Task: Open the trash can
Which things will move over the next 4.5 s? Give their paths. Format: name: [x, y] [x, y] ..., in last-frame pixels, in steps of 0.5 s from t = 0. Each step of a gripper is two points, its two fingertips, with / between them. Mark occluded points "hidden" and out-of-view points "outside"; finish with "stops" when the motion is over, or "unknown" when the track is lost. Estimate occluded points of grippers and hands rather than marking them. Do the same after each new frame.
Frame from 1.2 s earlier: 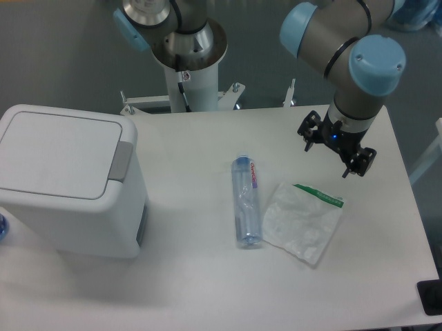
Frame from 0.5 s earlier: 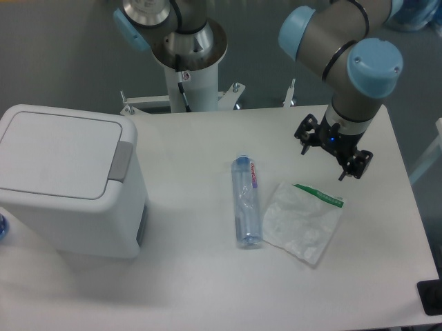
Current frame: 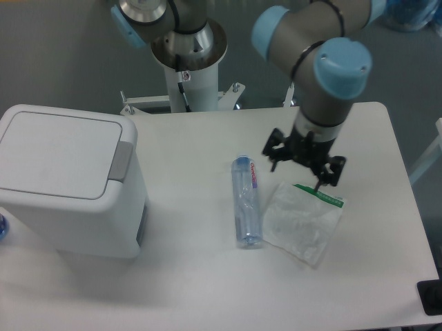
white trash can lid: [59, 154] [59, 154] [59, 154] [59, 154] [59, 154] [59, 154] [41, 144] [9, 124] [5, 130] [4, 131]
gripper: [318, 185]/[278, 168] [276, 201]/[231, 185] [214, 192]/[164, 180] [180, 168]/[130, 155] [178, 176]/[129, 164] [177, 177]/[130, 165] [177, 177]/[129, 165] [178, 178]/[130, 167] [177, 178]/[128, 166] [217, 193]/[167, 183]

